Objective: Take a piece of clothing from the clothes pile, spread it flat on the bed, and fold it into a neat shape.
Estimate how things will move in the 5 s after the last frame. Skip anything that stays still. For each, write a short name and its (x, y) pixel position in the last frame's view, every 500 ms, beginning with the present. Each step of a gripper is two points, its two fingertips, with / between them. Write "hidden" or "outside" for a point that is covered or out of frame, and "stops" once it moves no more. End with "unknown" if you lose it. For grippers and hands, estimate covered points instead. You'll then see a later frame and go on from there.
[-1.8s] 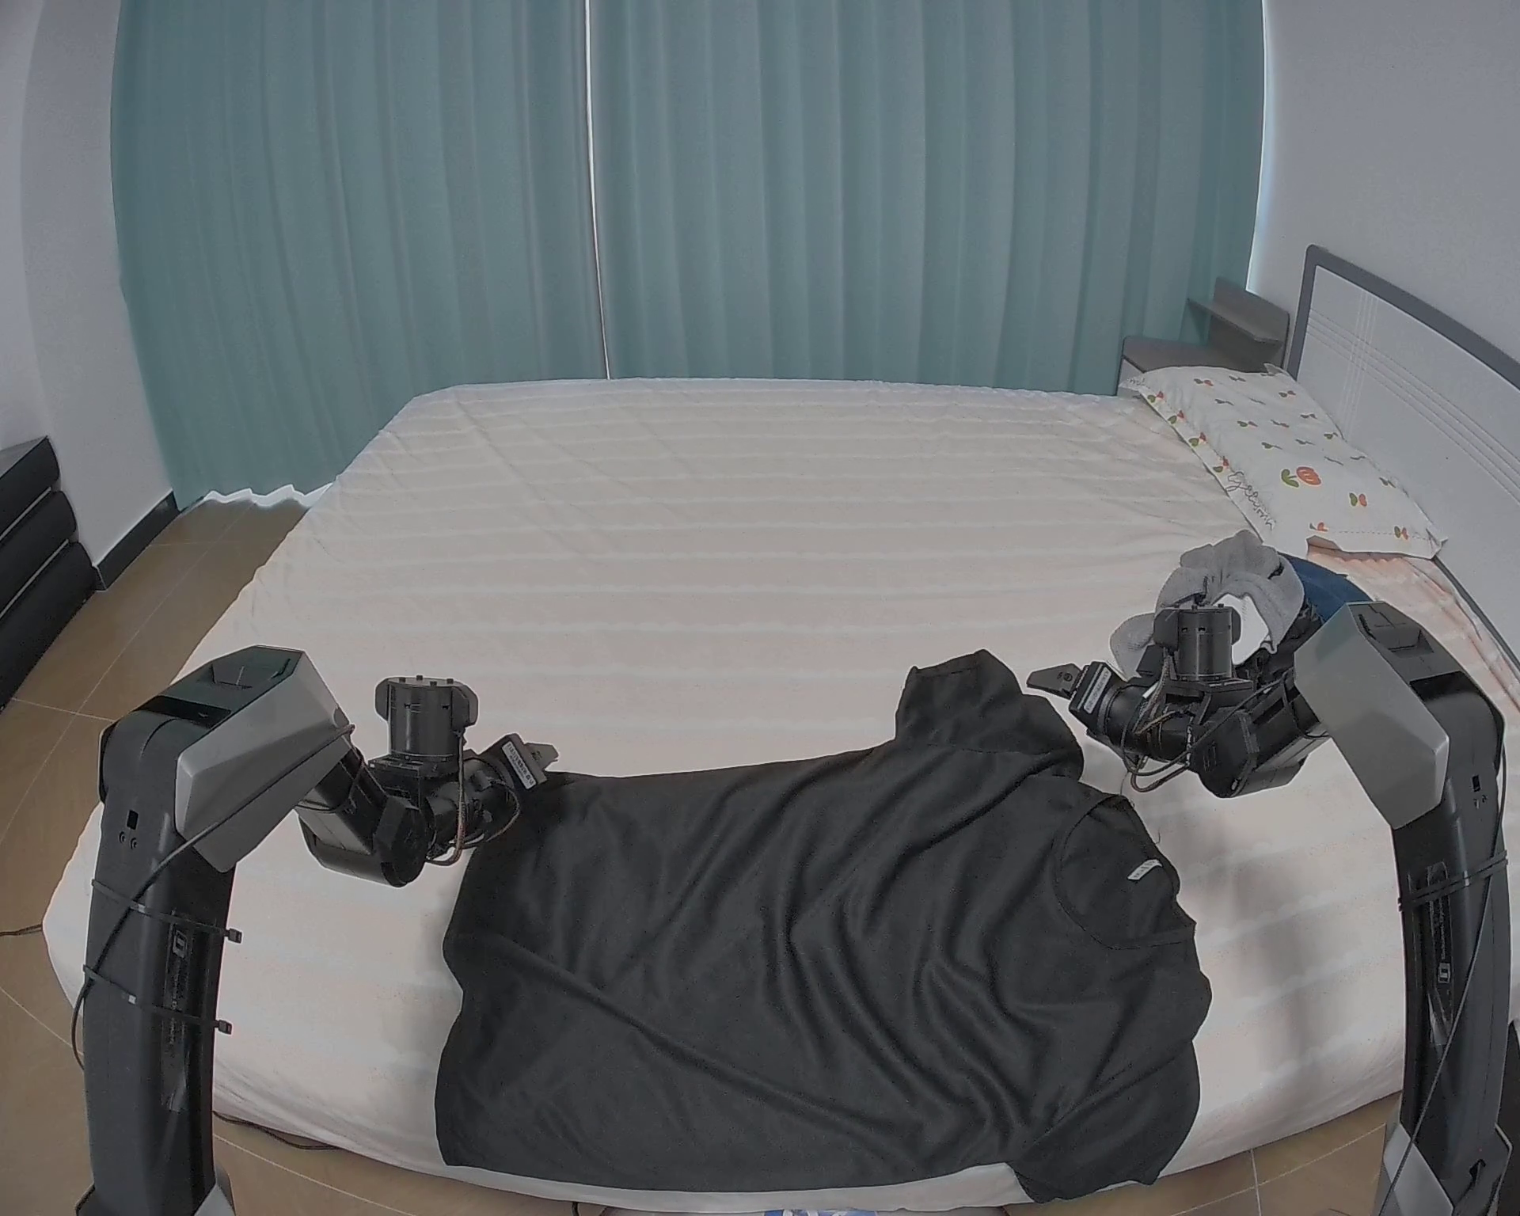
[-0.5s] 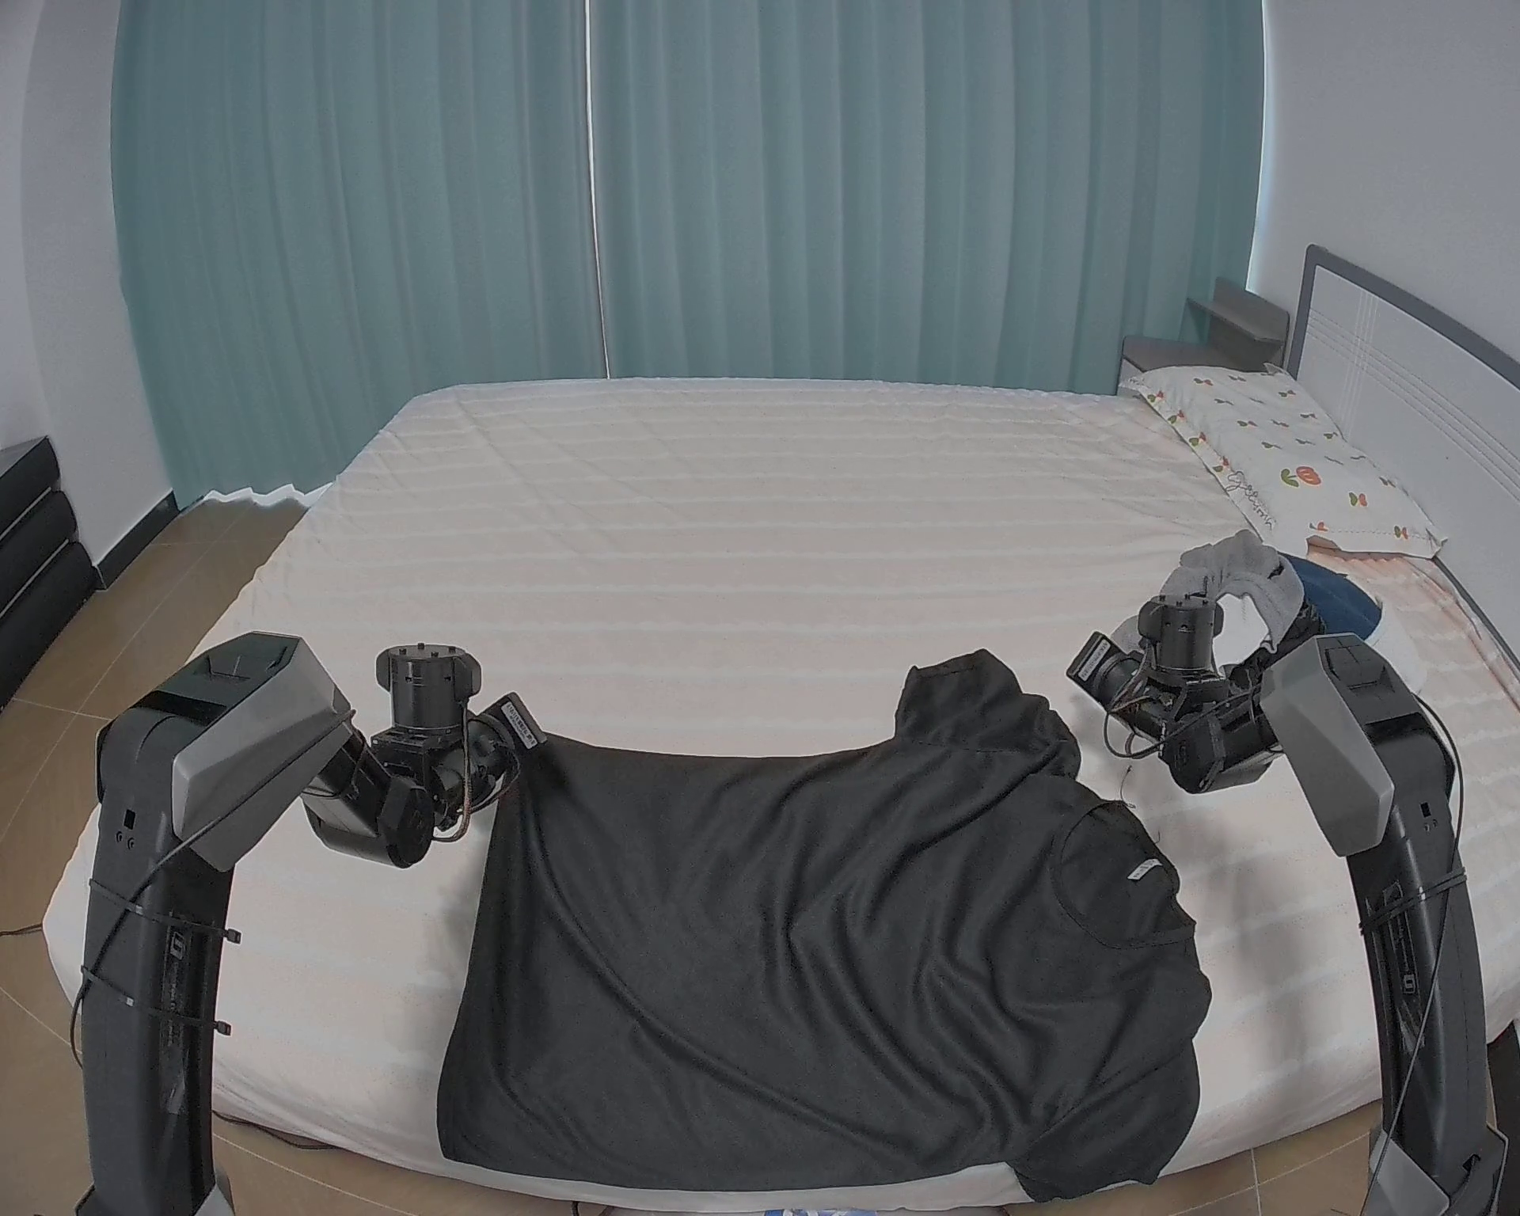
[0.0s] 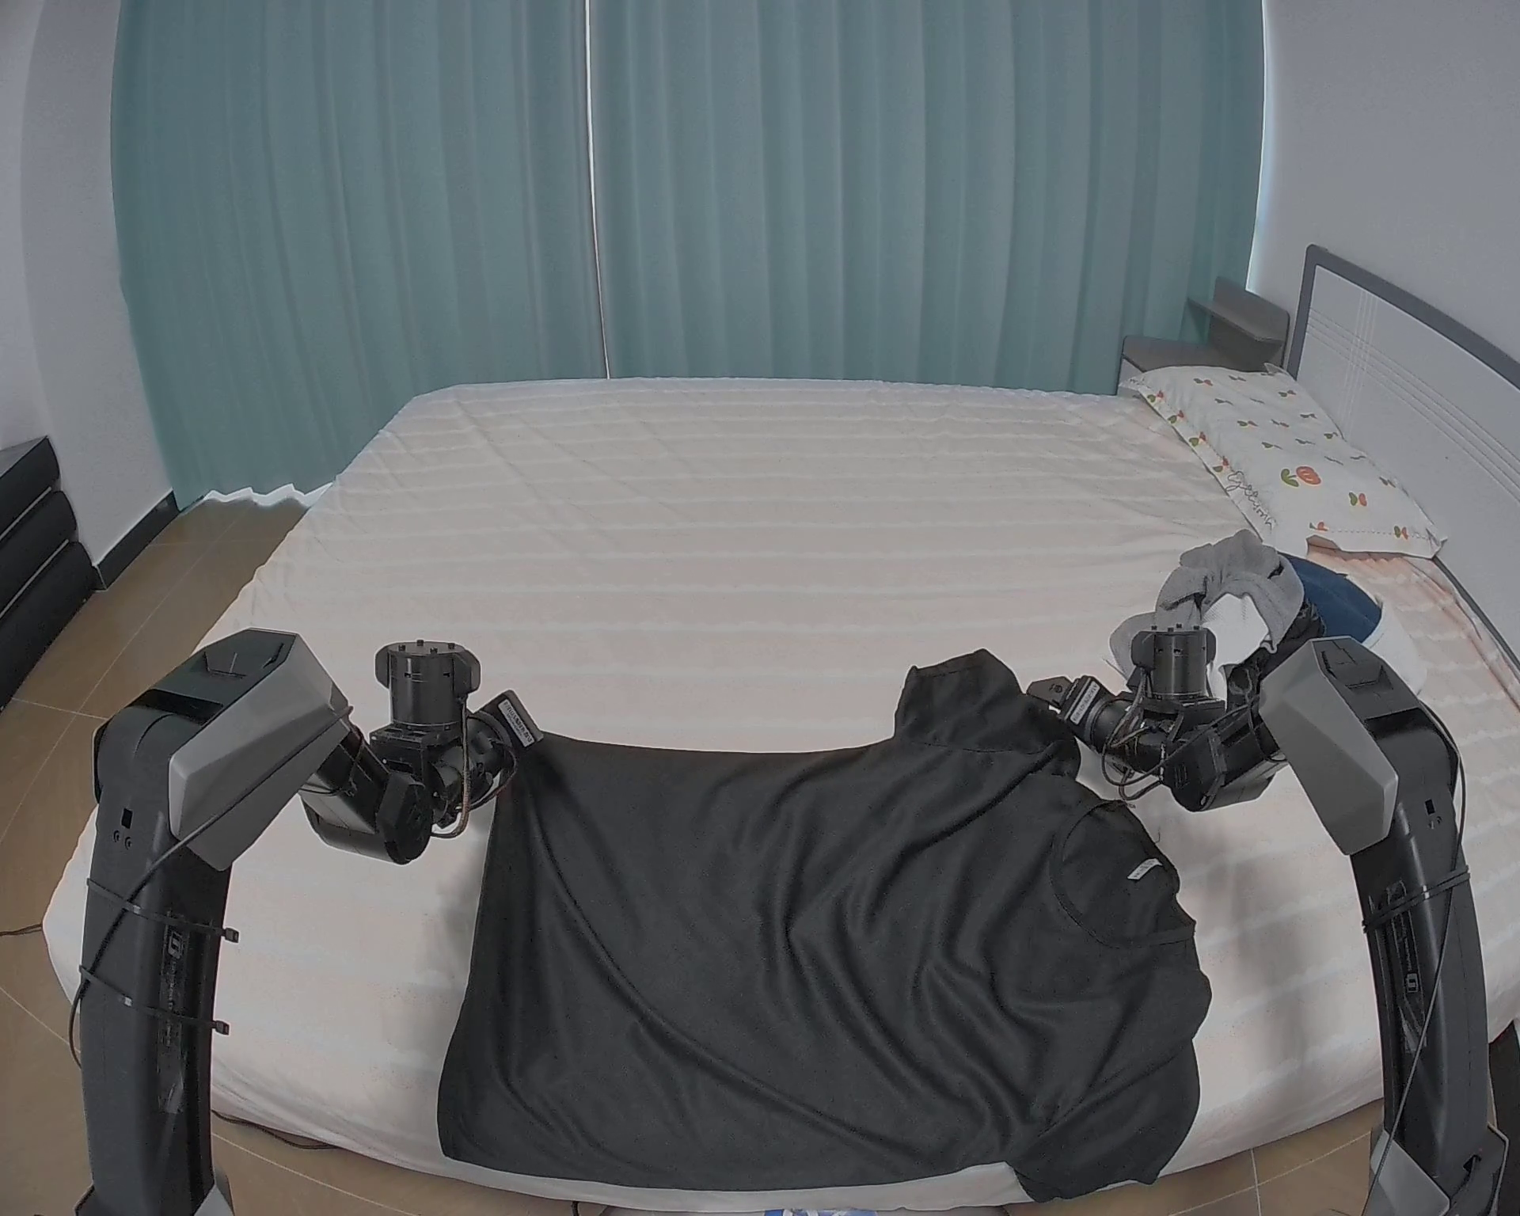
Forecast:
robot's left gripper: (509, 724)/(513, 721) (506, 733)/(511, 730) (500, 712)/(505, 709) (496, 699)/(500, 696) (503, 724)/(508, 721) (457, 754)/(526, 704) (419, 785)/(486, 723) (443, 961)/(507, 885) (459, 971)/(518, 895) (461, 985)/(521, 910) (461, 986)/(521, 912)
robot's right gripper: (1037, 681)/(1093, 730) (1023, 702)/(1060, 730) (1079, 656)/(1082, 659) (1077, 611)/(1081, 614) (1061, 659)/(1069, 664) (1056, 637)/(1114, 682) (1105, 705)/(1165, 756) (1157, 815)/(1212, 871) (1133, 805)/(1189, 853) (1108, 816)/(1161, 858) (1143, 841)/(1146, 844)

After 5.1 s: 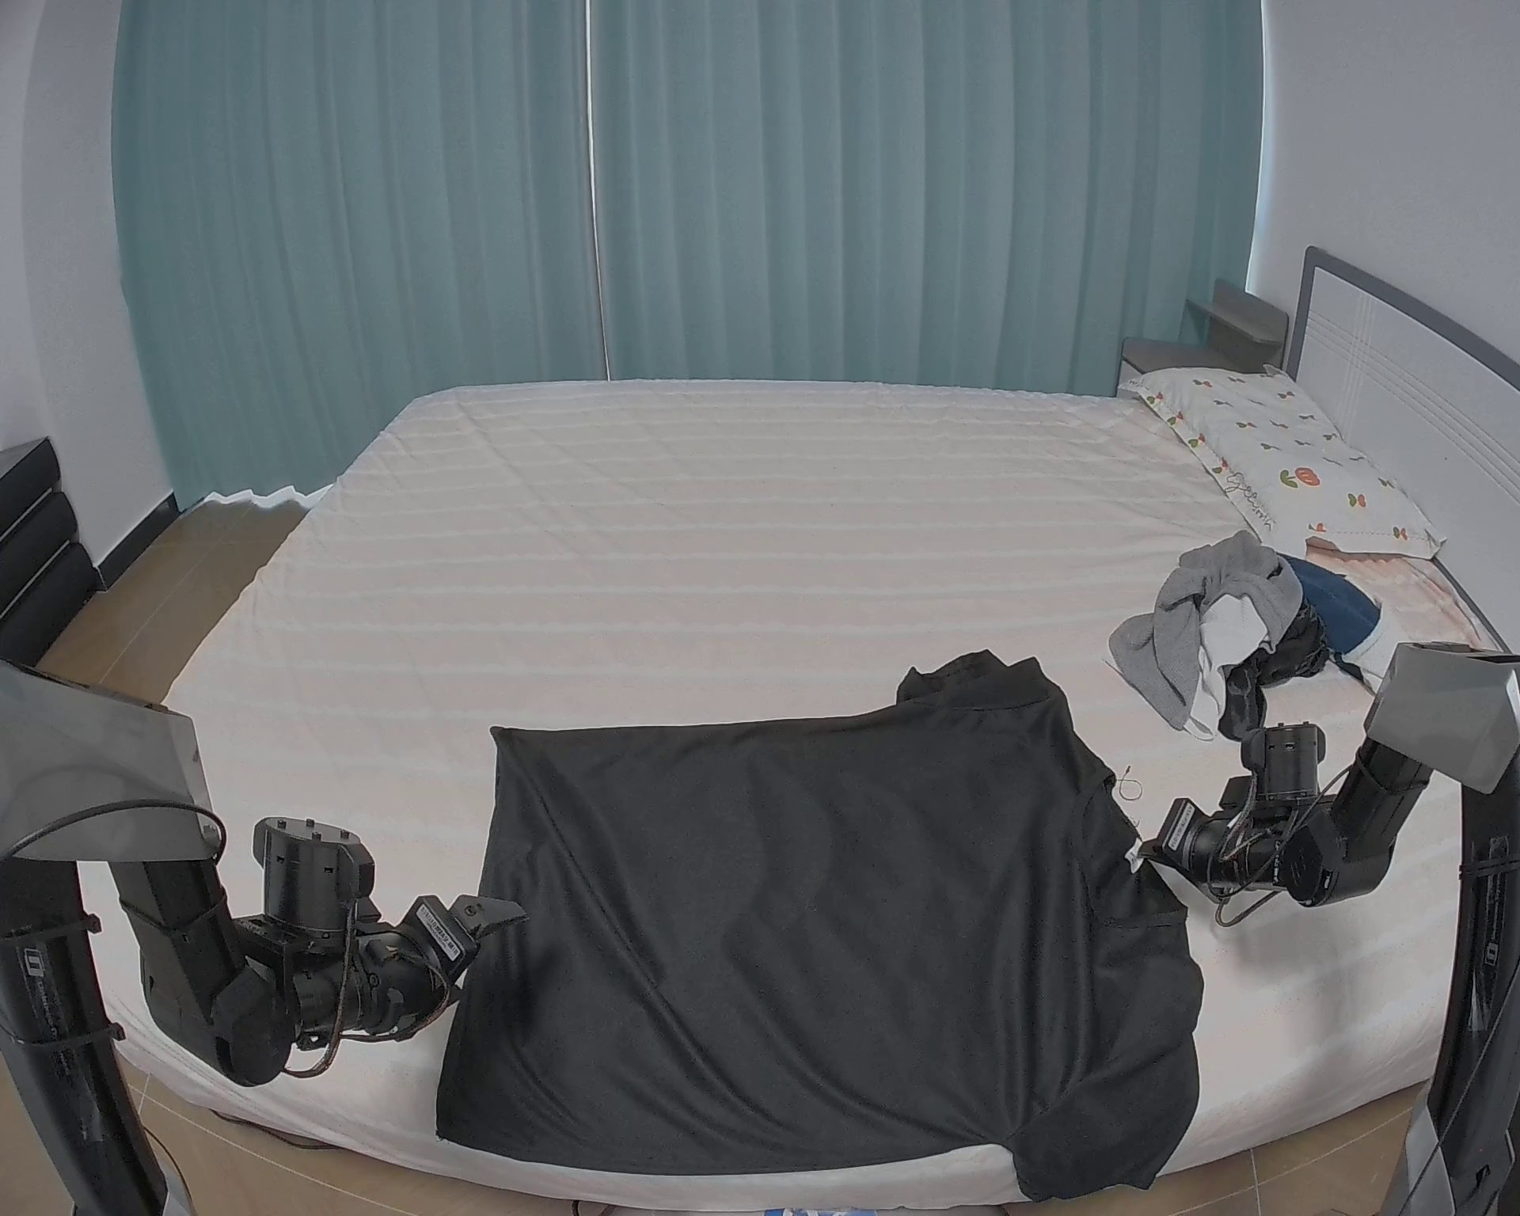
black T-shirt: (834, 933) (834, 933) (834, 933) (834, 933) (834, 933) (845, 931) (848, 931) (848, 931) (846, 886) stops
robot's left gripper: (461, 986)/(521, 912) (461, 987)/(520, 913) (459, 990)/(520, 916) (459, 990)/(520, 917) (460, 990)/(520, 916) (459, 992)/(520, 919) (456, 1006)/(519, 936) (469, 1010)/(536, 942) (477, 1026)/(546, 962) stops
robot's right gripper: (1147, 840)/(1150, 842) (1189, 826)/(1192, 829) (1210, 825)/(1213, 828) (1134, 812)/(1189, 861) (1138, 844)/(1152, 856) (1184, 844)/(1187, 847) (1161, 816)/(1205, 854) (1152, 891)/(1212, 936) (1134, 949)/(1191, 986) (1124, 987)/(1182, 1009) (1125, 988)/(1186, 1004)

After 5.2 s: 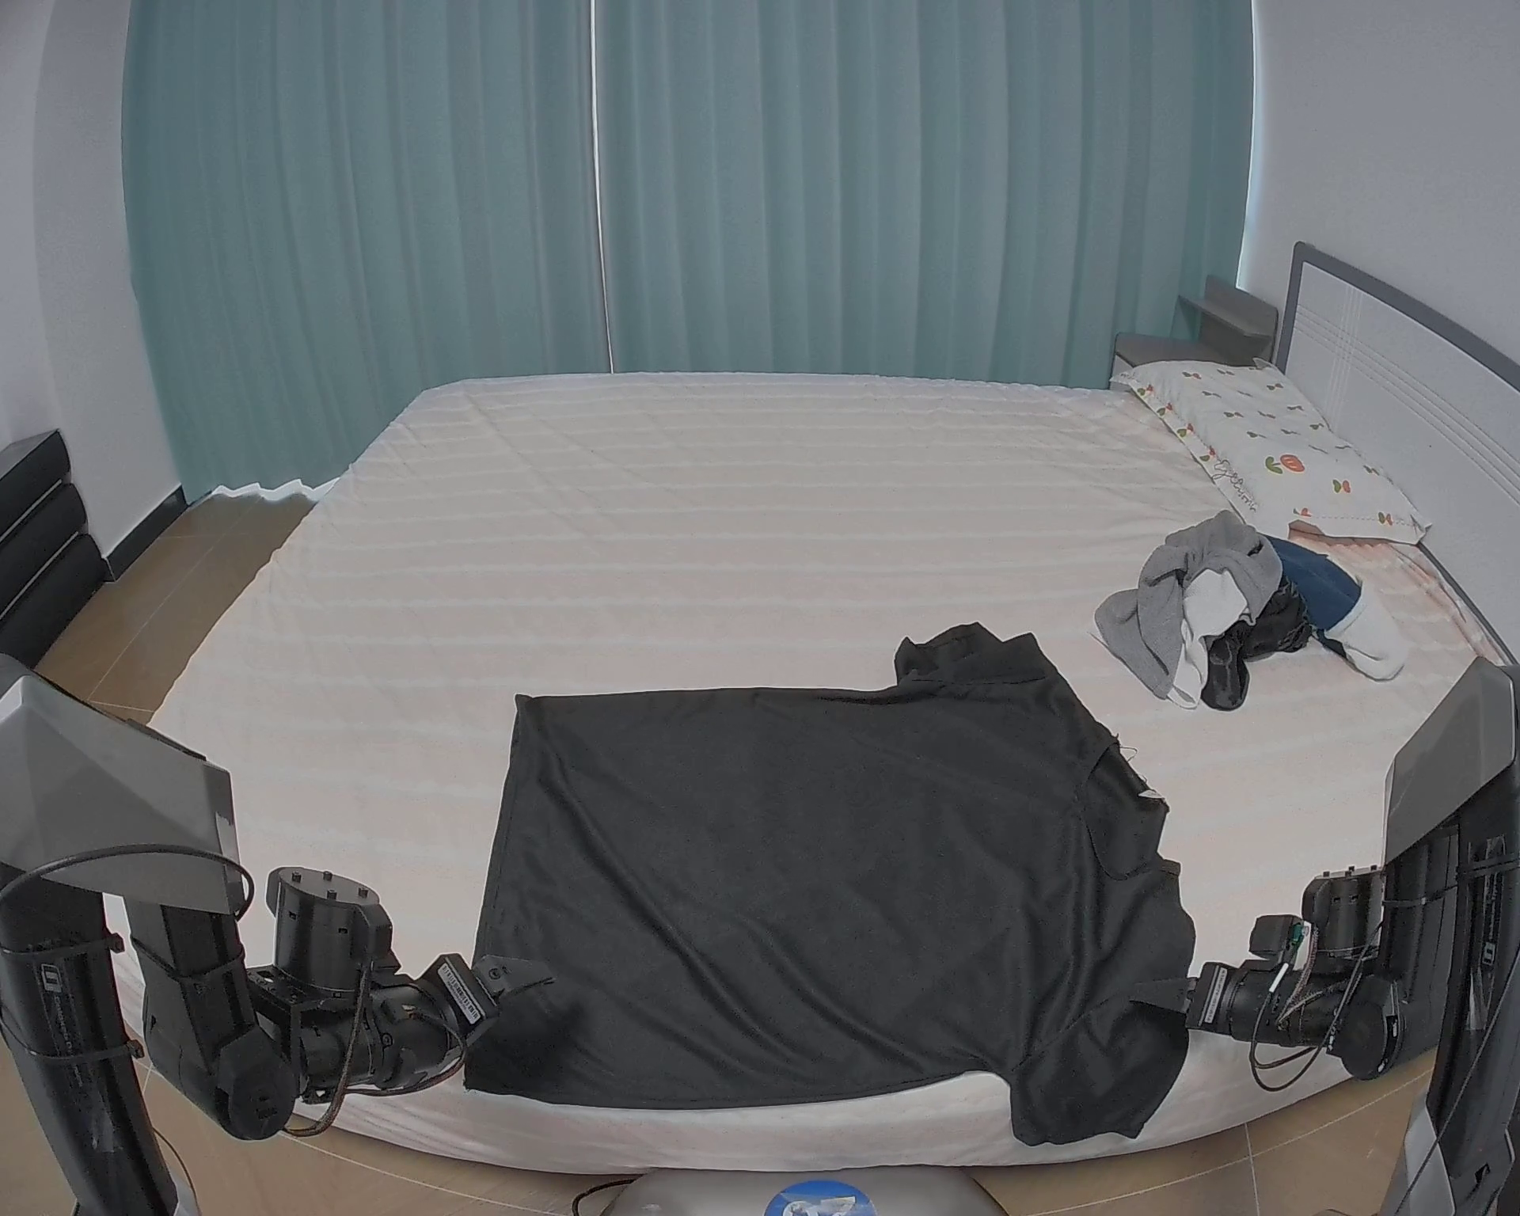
robot's left gripper: (478, 1035)/(547, 972) (477, 1032)/(545, 968) (476, 1032)/(545, 968) (477, 1031)/(545, 967) (477, 1029)/(545, 965) (461, 1040)/(537, 986) (454, 1083)/(545, 1053) (466, 1067)/(564, 1054) (501, 1069)/(513, 1066) (475, 1046)/(480, 1045) (437, 1062)/(443, 1061)
robot's right gripper: (1139, 983)/(1178, 995) (1169, 926)/(1172, 928) (1150, 913)/(1202, 950) (1142, 968)/(1199, 989) (1133, 971)/(1187, 988) (1175, 989)/(1178, 990) (1186, 987)/(1189, 988) (1185, 987)/(1188, 988) (1186, 986)/(1189, 987) (1198, 990)/(1201, 991) (1202, 1030)/(1205, 1030)

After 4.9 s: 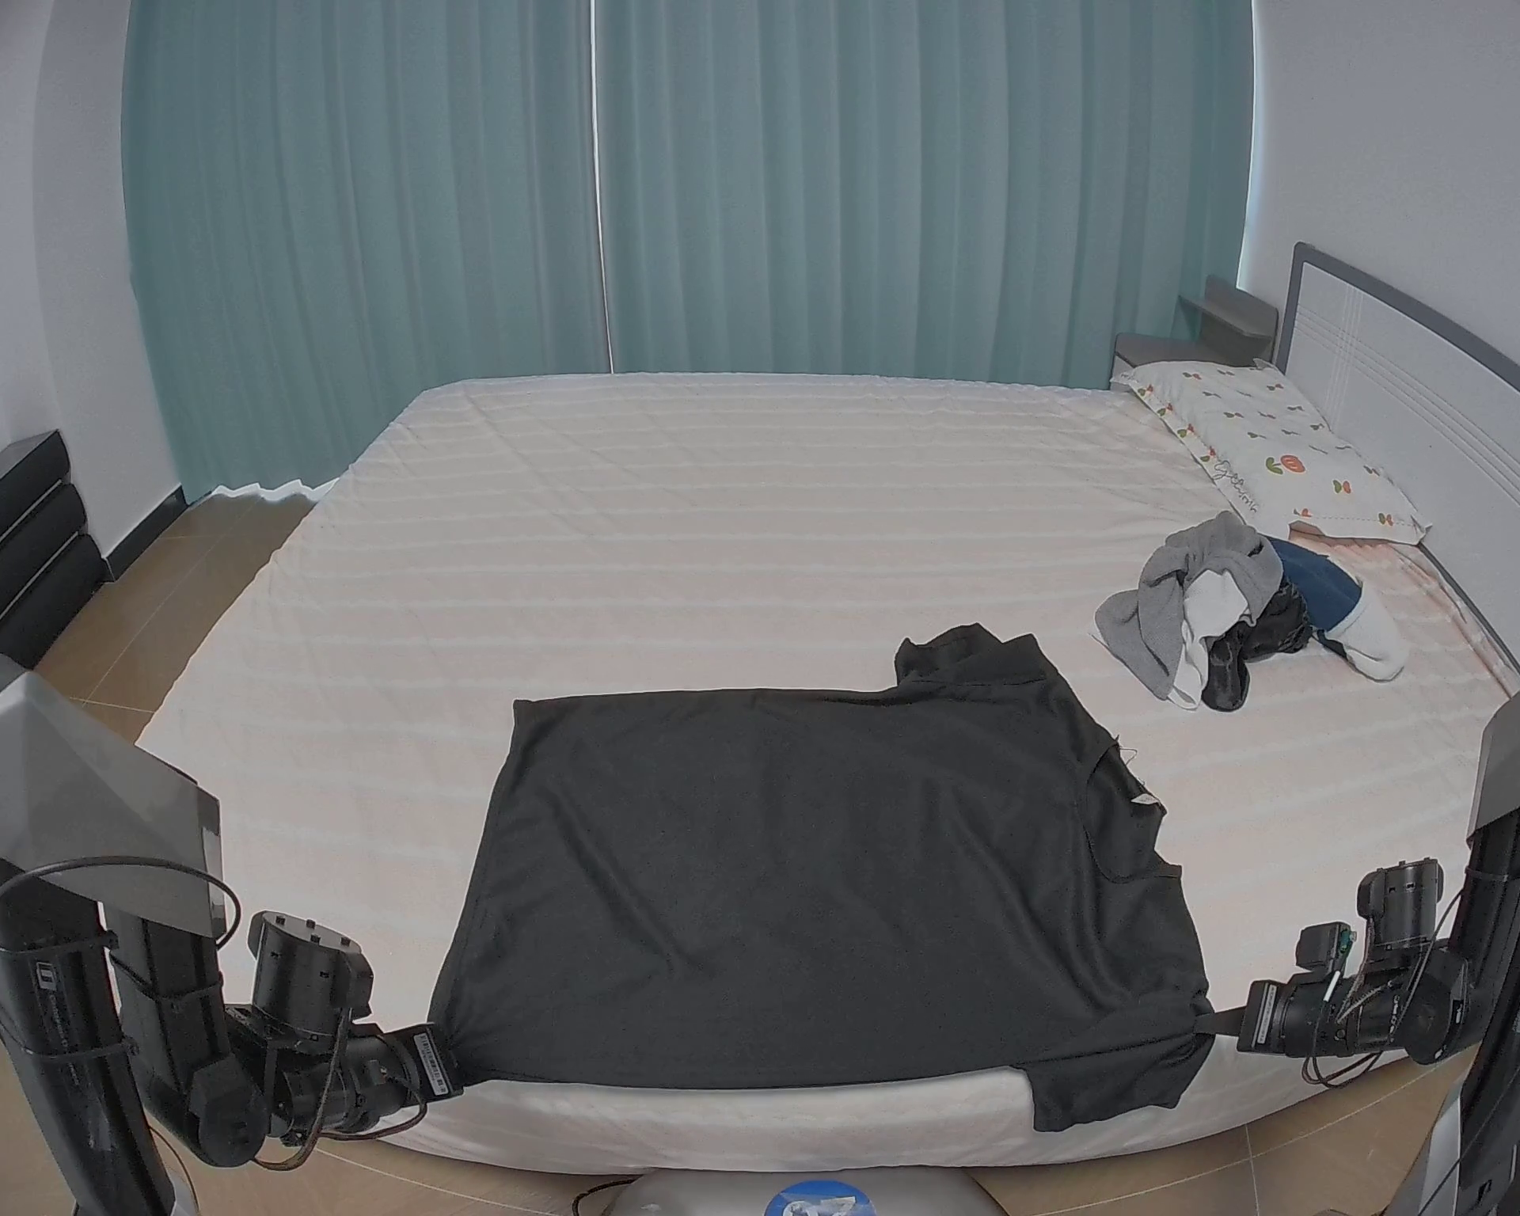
black T-shirt: (841, 884) (836, 898) (834, 919) (832, 928) (831, 940) (829, 957) (827, 933) (826, 908) (824, 884) stops
robot's left gripper: (443, 1057)/(449, 1056) (427, 1074)/(433, 1074) (416, 1107)/(422, 1107) (408, 1119)/(414, 1119) (400, 1132)/(406, 1133) (386, 1146)/(393, 1147) (409, 1003)/(414, 1000) (399, 949)/(404, 946) (423, 938)/(427, 934) (446, 916)/(449, 912) (438, 929)/(481, 876)
robot's right gripper: (1202, 1014)/(1206, 1015) (1204, 1060)/(1208, 1060) (1212, 1086)/(1216, 1085) (1222, 1077)/(1226, 1076) (1232, 1097)/(1236, 1095) (1238, 1115)/(1242, 1113) (1249, 1016)/(1253, 1015) (1246, 930)/(1250, 930) (1222, 902)/(1226, 902) (1178, 865)/(1182, 866) (1127, 867)/(1184, 895)

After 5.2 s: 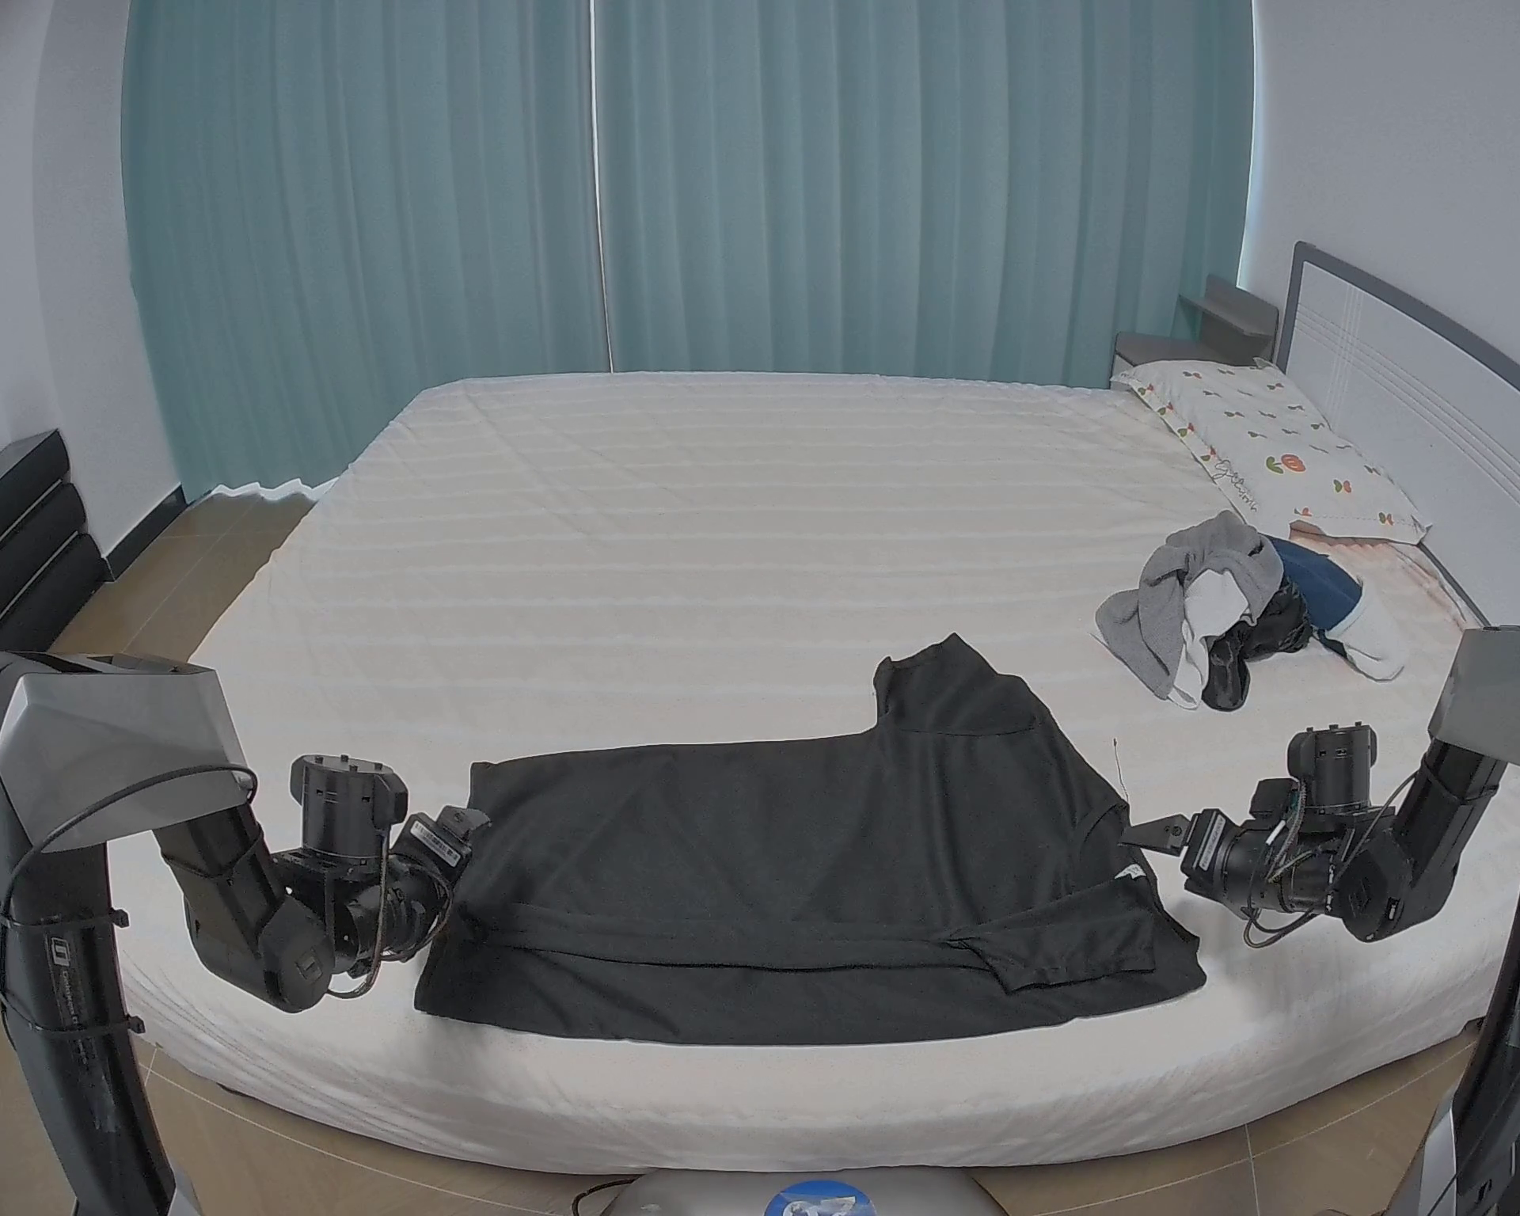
black T-shirt: (822, 879) (822, 879) (823, 894) (824, 909) stops
robot's left gripper: (429, 907)/(480, 820) (427, 936)/(472, 846) (425, 957)/(473, 870) (462, 994)/(530, 920) (485, 981)/(555, 910) (471, 912)/(520, 825) (408, 880)/(435, 784) (407, 934)/(434, 835) (405, 929)/(432, 830) (406, 933)/(439, 838) (406, 938)/(439, 843)
robot's right gripper: (1130, 827)/(1191, 874) (1139, 843)/(1176, 927) (1135, 860)/(1167, 943) (1128, 876)/(1162, 957) (1126, 881)/(1161, 960) (1123, 885)/(1158, 963) (1122, 886)/(1158, 964) (1134, 861)/(1168, 937) (1145, 879)/(1185, 948) (1126, 911)/(1176, 967) (1135, 973)/(1151, 984)

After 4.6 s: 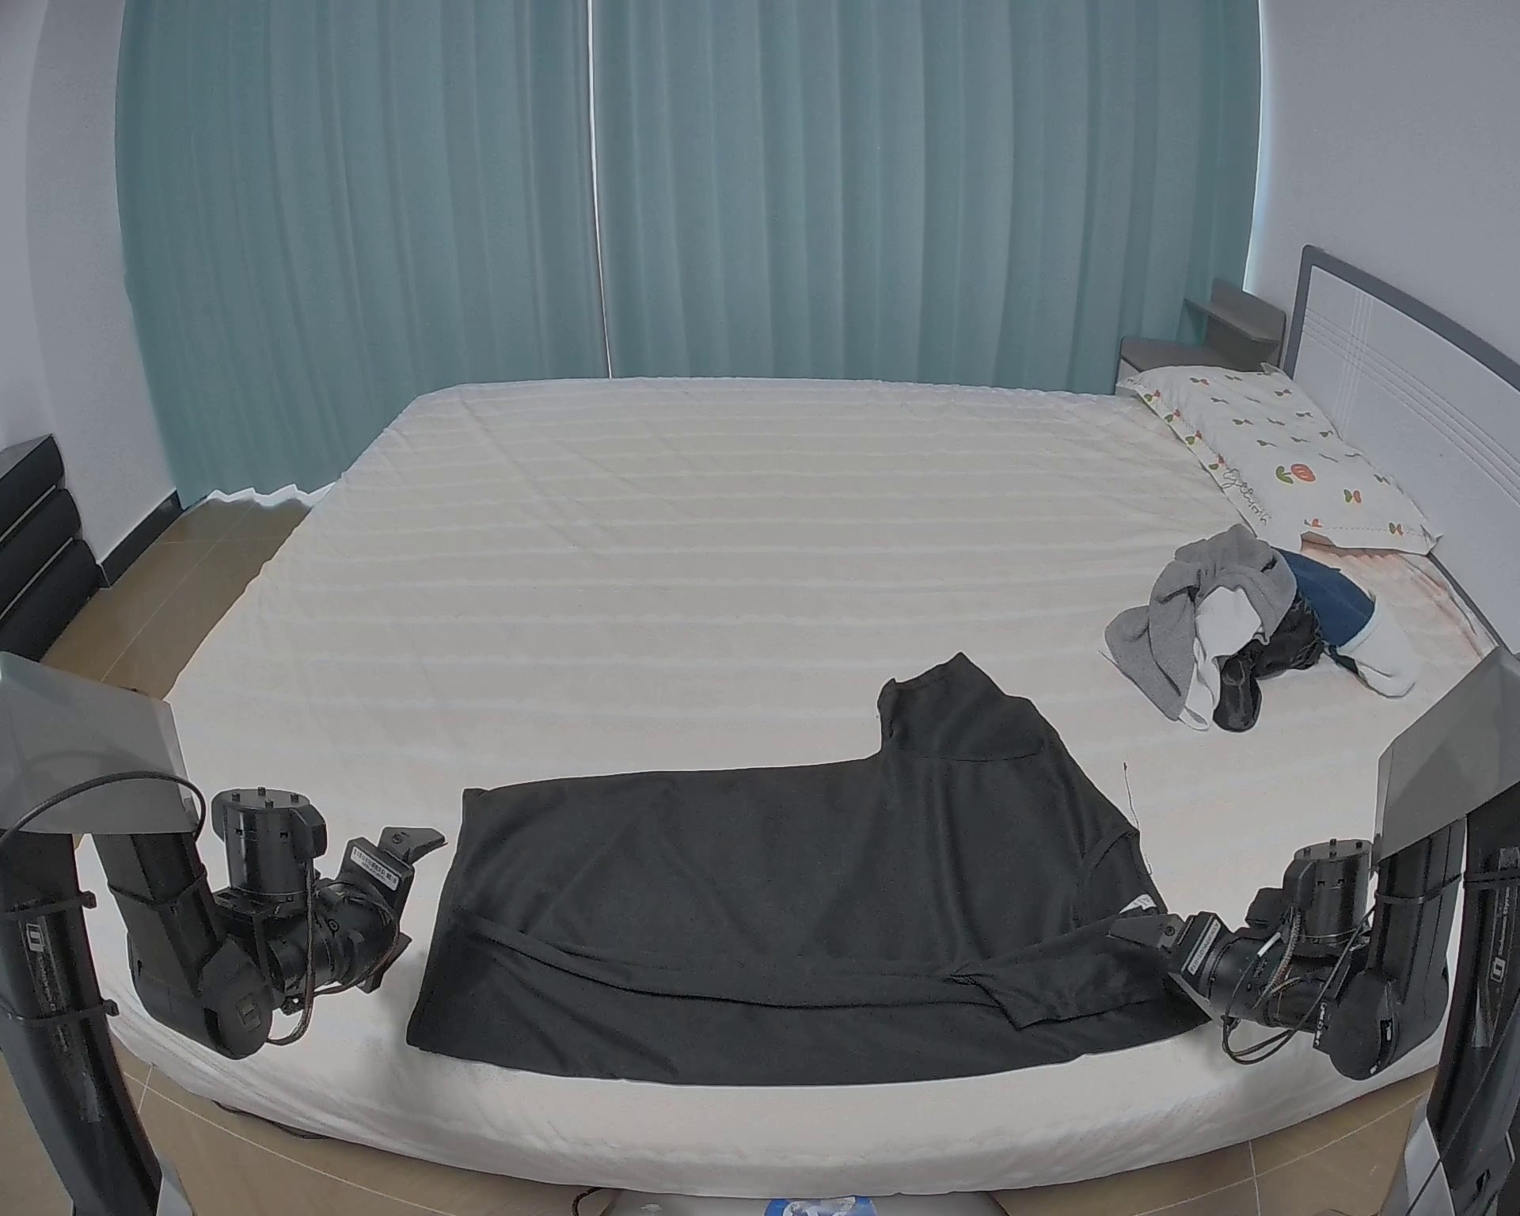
robot's left gripper: (407, 933)/(439, 838) (405, 942)/(439, 847) (405, 942)/(438, 847) (406, 940)/(440, 846) (406, 939)/(441, 846) (406, 890)/(451, 803) (430, 885)/(485, 813) (429, 912)/(486, 842) (428, 914)/(484, 844) (418, 921)/(481, 861) (434, 919)/(500, 862)
robot's right gripper: (1119, 919)/(1171, 972) (1144, 986)/(1148, 989) (1150, 973)/(1153, 976) (1155, 996)/(1159, 997) (1130, 977)/(1198, 1004) (1129, 875)/(1193, 912) (1114, 862)/(1177, 886) (1098, 904)/(1162, 919) (1140, 911)/(1143, 912) (1152, 888)/(1155, 889) (1151, 887)/(1155, 888)

